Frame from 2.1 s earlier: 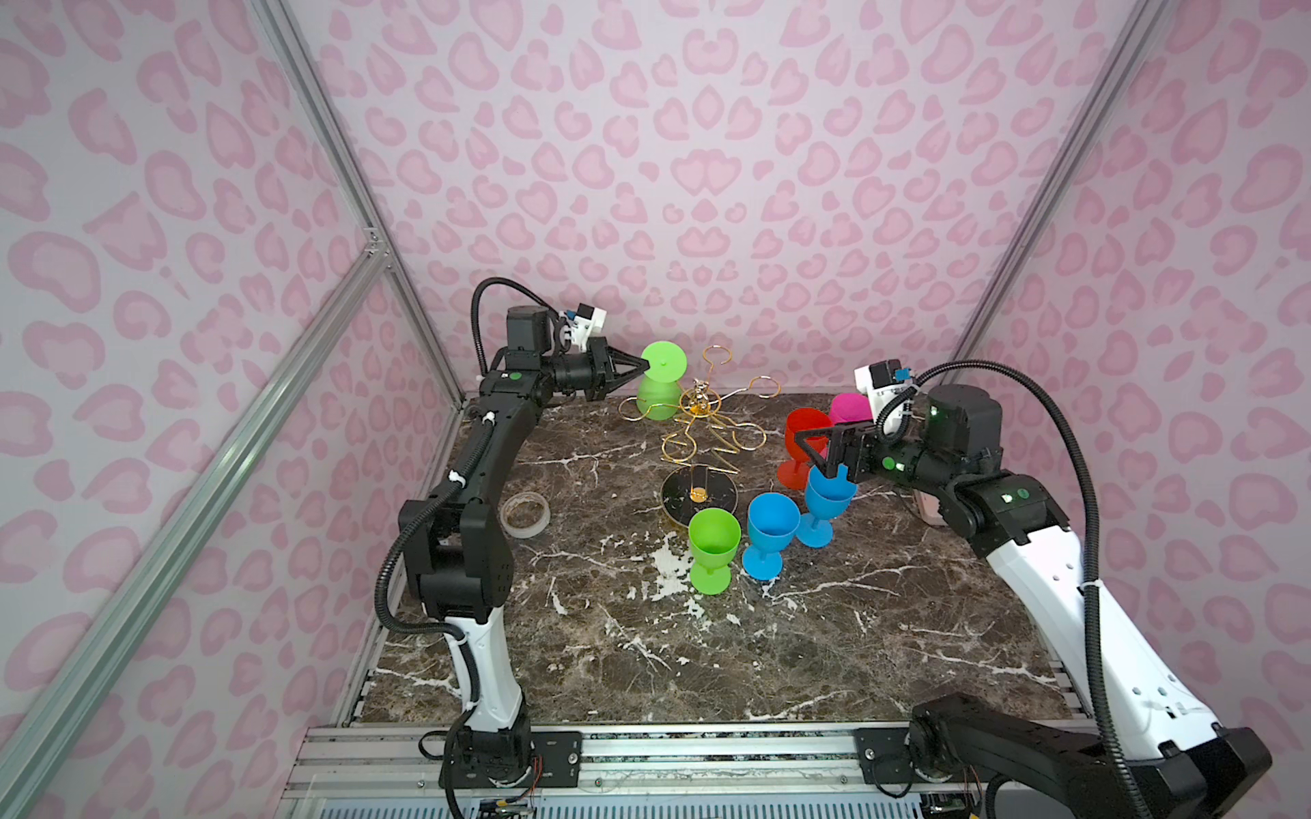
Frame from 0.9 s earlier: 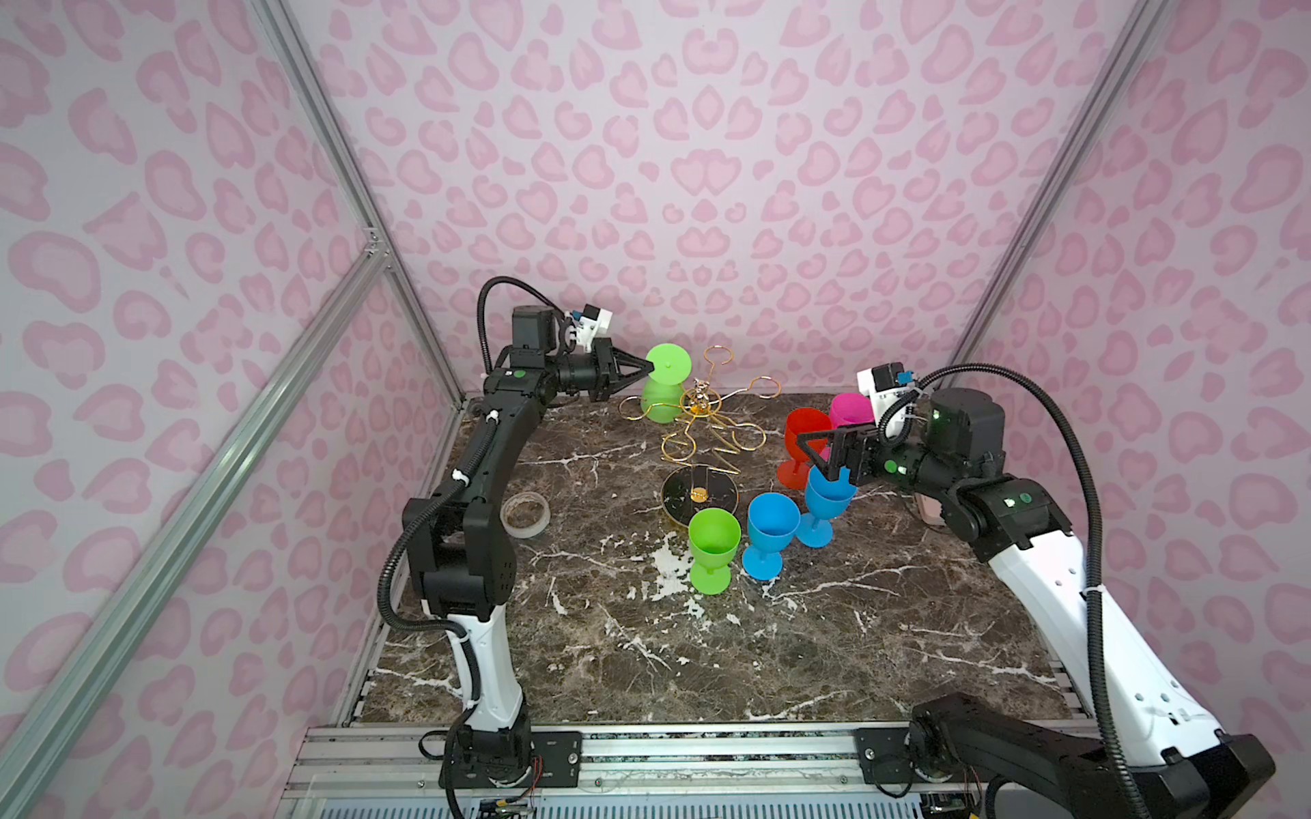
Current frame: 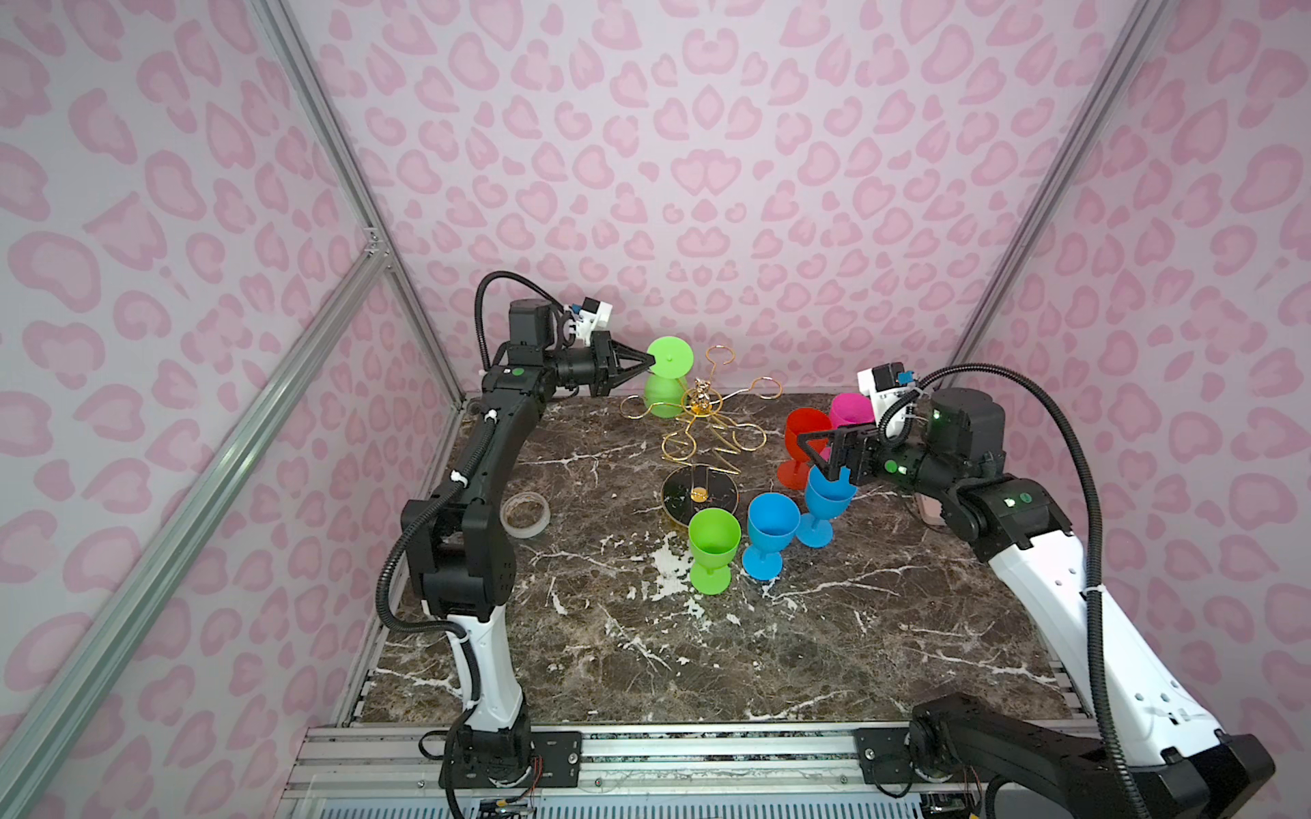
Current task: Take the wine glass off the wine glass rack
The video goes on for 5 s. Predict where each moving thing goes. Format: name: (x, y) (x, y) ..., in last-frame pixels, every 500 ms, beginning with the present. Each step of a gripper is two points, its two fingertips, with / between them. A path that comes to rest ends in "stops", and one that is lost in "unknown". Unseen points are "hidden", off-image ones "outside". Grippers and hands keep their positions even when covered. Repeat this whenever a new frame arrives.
green plastic wine glass: (668, 377) (671, 377) (675, 375) (679, 368) (674, 358) (661, 346) (639, 329) (612, 311) (595, 299) (612, 298) (639, 307)
robot's left gripper: (655, 361)/(655, 360) (657, 361)/(657, 360) (661, 359)/(661, 358) (666, 352)/(666, 351) (661, 342)/(661, 341) (648, 330)/(649, 329) (617, 313)/(617, 311) (590, 299)/(590, 298) (566, 294)/(566, 293) (578, 300)/(578, 299) (609, 309)/(609, 309)
robot's right gripper: (800, 438)/(837, 430) (799, 438)/(837, 431) (800, 438)/(838, 430) (801, 438)/(839, 430) (804, 437)/(842, 429) (805, 436)/(844, 429) (804, 431)/(843, 423) (781, 400)/(823, 381) (711, 376)/(753, 341) (648, 381)/(690, 328) (638, 367)/(685, 313)

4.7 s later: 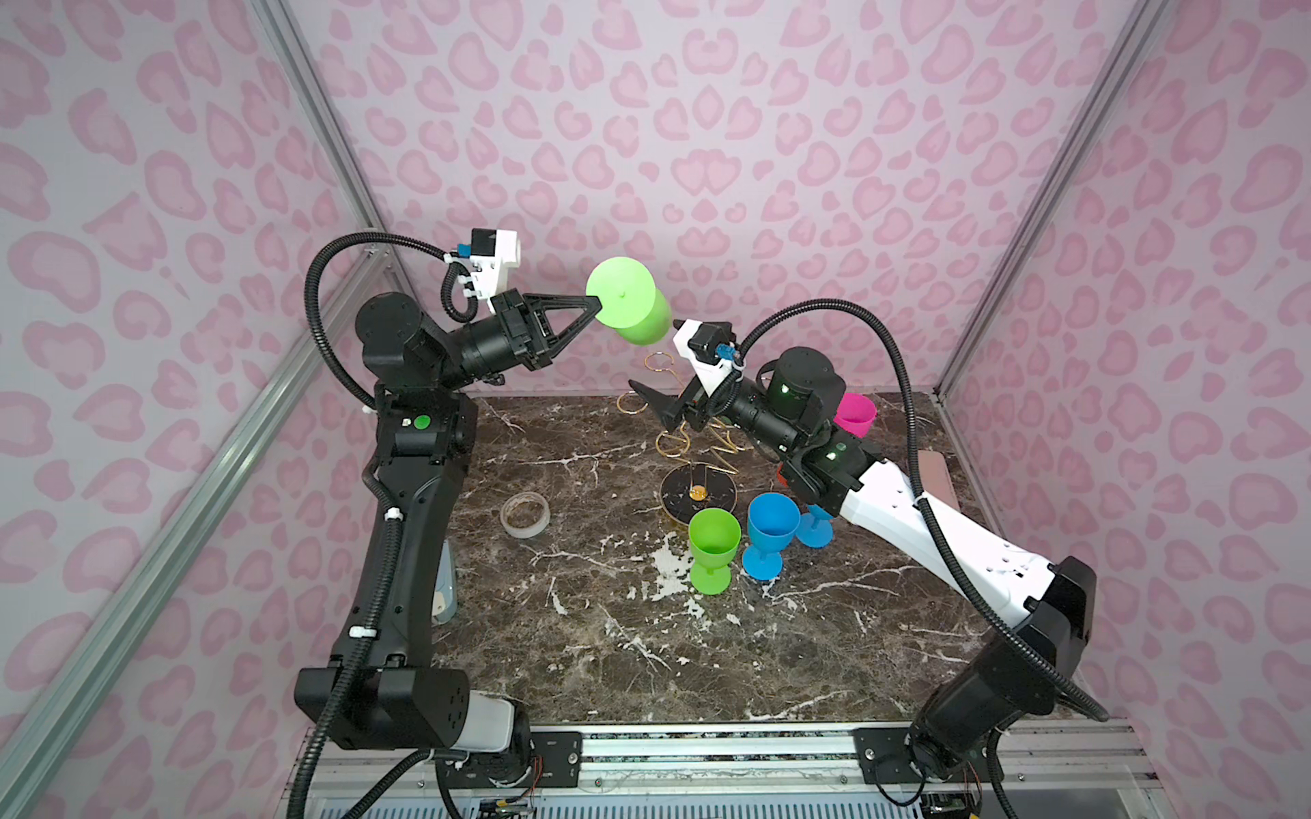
green plastic wine glass: (629, 301) (647, 312) (659, 317) (666, 320) (683, 311) (730, 282) (732, 312) (711, 352) (690, 377) stops
robot's left gripper: (598, 304)/(598, 303) (616, 316)/(616, 315) (631, 323)/(631, 323) (633, 323)/(633, 322) (636, 318)/(633, 312) (628, 305)/(633, 305) (623, 316)/(646, 339) (639, 319)/(658, 351) (653, 336)/(663, 359) (653, 346)/(654, 348) (649, 345)/(651, 347)
robot's right gripper: (633, 379)/(676, 323) (641, 357)/(691, 304) (643, 345)/(694, 296) (650, 343)/(692, 302) (663, 345)/(704, 305) (709, 321)/(752, 288) (723, 359)/(761, 331) (710, 400)/(744, 370) (691, 421)/(722, 391) (680, 423)/(712, 396) (676, 421)/(718, 386)

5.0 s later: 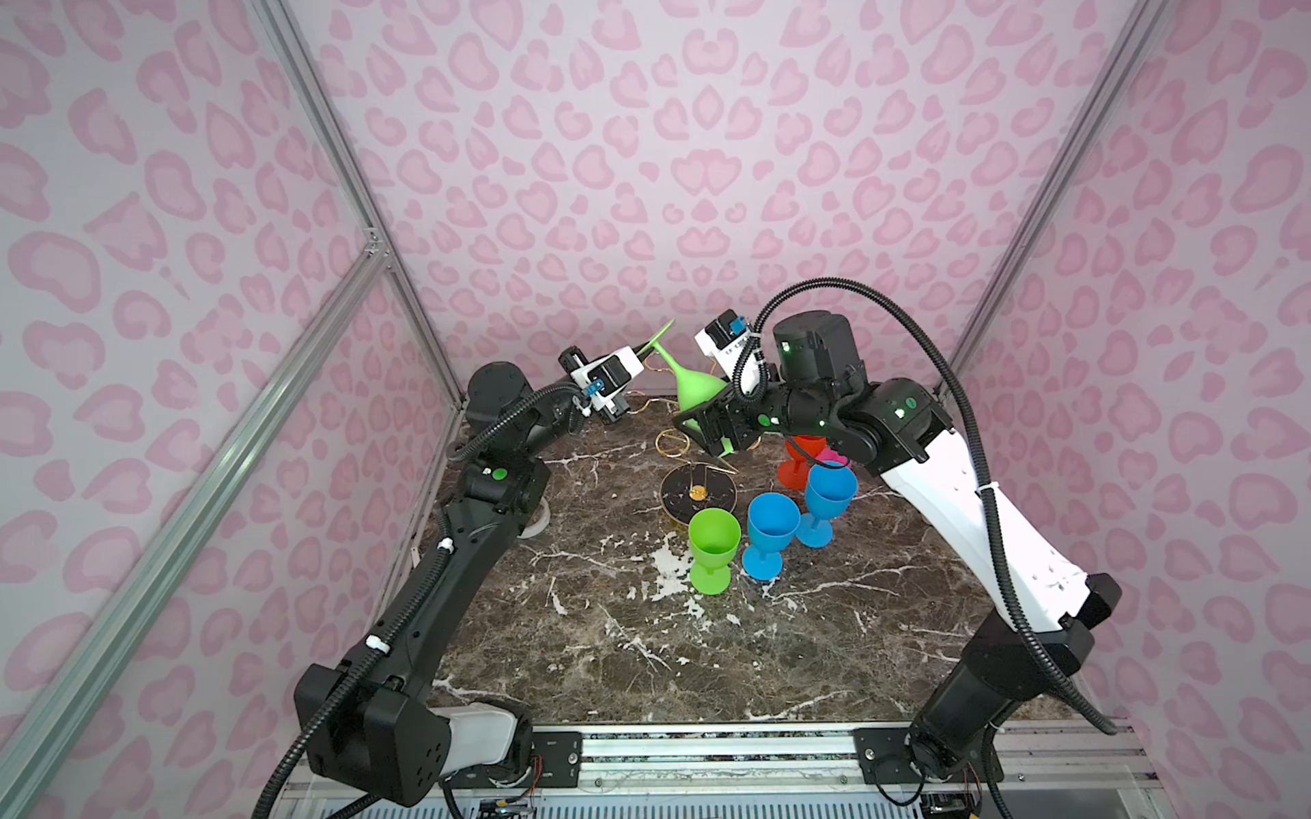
green plastic wine glass: (694, 385) (697, 380) (692, 366) (692, 375) (691, 377) (741, 362) (704, 432) (641, 524) (647, 555) (647, 573) (643, 577)
robot's left gripper: (650, 345)/(651, 347) (633, 337)/(635, 339) (626, 340)/(628, 341) (625, 347)/(627, 349) (624, 354)/(626, 355) (582, 343)/(634, 370) (475, 357)/(529, 352) (452, 358)/(504, 349) (455, 358)/(510, 354) stops
robot's right gripper: (675, 422)/(716, 387) (748, 406)/(793, 367) (771, 390)/(801, 367) (724, 376)/(745, 360) (722, 365)/(724, 364) (777, 350)/(779, 348) (745, 396)/(747, 394) (663, 497)/(665, 495) (660, 547)/(661, 545) (659, 549)/(660, 548) (651, 548)/(659, 533)

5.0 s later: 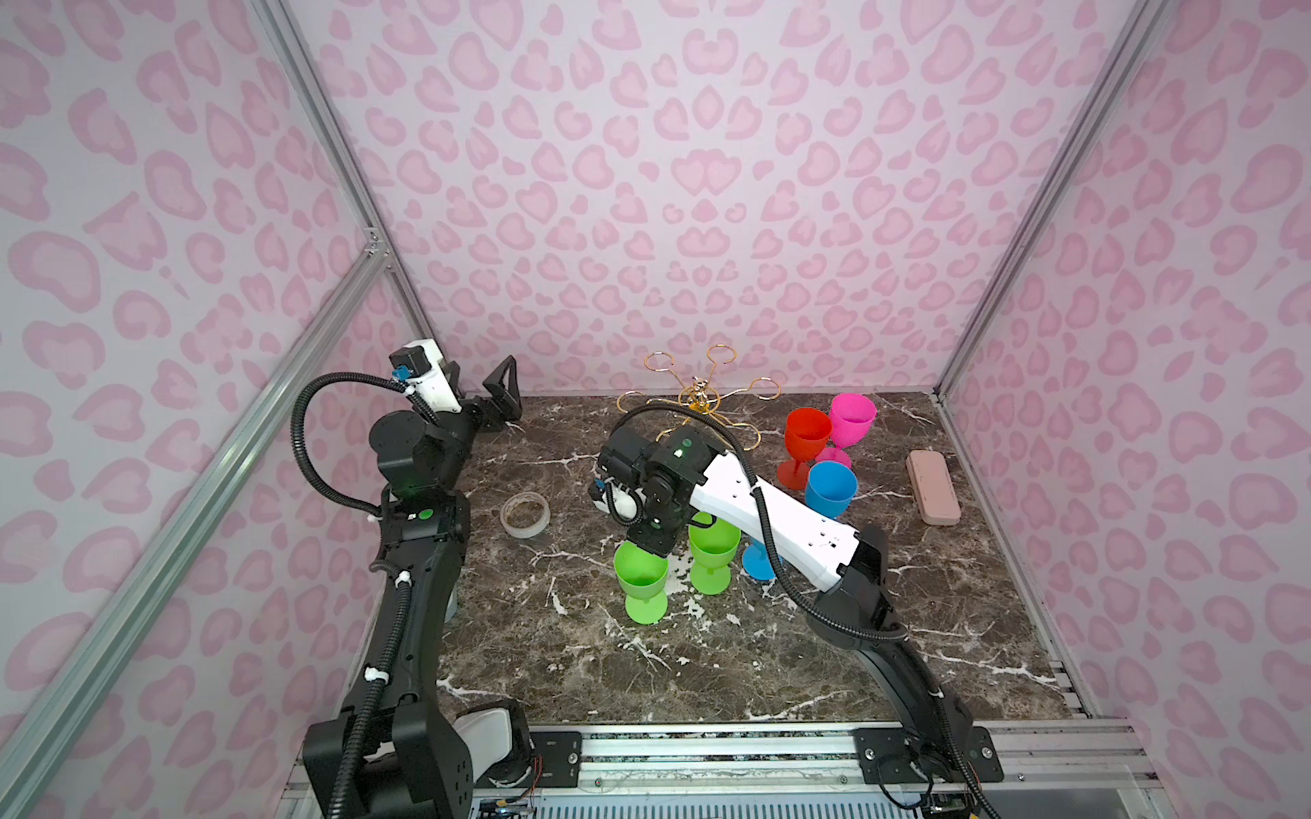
blue plastic wine glass: (826, 502) (826, 502) (826, 502) (838, 504) (847, 500) (850, 493) (853, 493) (854, 493) (854, 493) (854, 493) (864, 488)
robot's left gripper: (457, 364)/(511, 359) (462, 383)/(516, 380) (476, 435)/(530, 433) (489, 490)/(541, 486) (498, 514)/(548, 511) (498, 515)/(548, 511) (492, 507)/(544, 503) stops
robot's right gripper: (651, 548)/(659, 533) (679, 495)/(695, 471) (811, 428)/(867, 408) (851, 475)/(908, 470) (867, 495)/(924, 498) (887, 474)/(943, 482) (903, 499)/(922, 518) (886, 514)/(894, 535) (881, 505)/(885, 522) (869, 495)/(873, 509) (870, 489)/(870, 492)

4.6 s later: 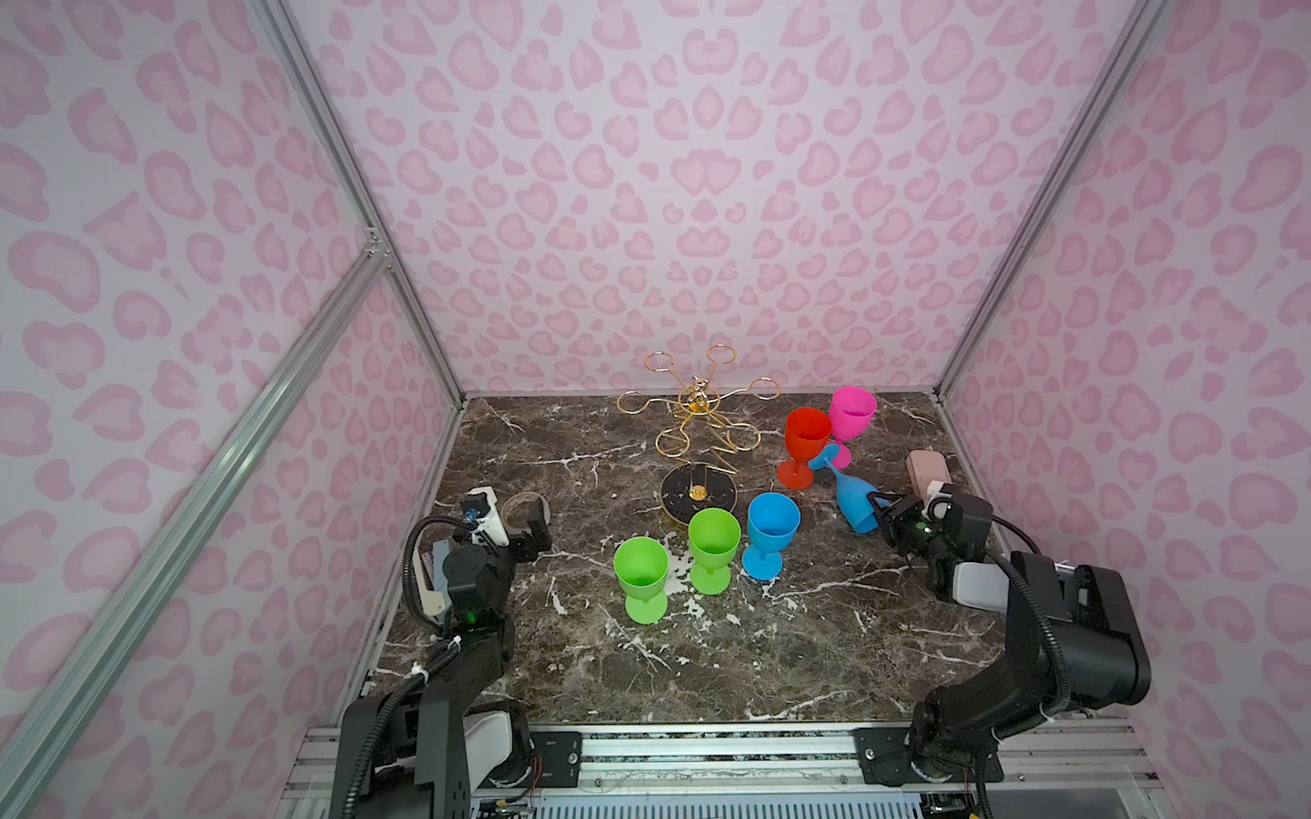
blue plastic wine glass: (854, 493) (866, 486) (878, 479) (884, 476) (869, 489) (855, 502) (845, 509) stops
robot's right gripper: (870, 494)/(873, 507) (871, 486)/(871, 488) (877, 478)/(878, 479) (885, 470)/(887, 470) (852, 499)/(854, 499) (831, 503)/(833, 503) (816, 493)/(832, 489) (843, 467)/(899, 461) (905, 463)/(967, 474) (921, 463)/(984, 478) (919, 469)/(981, 484)

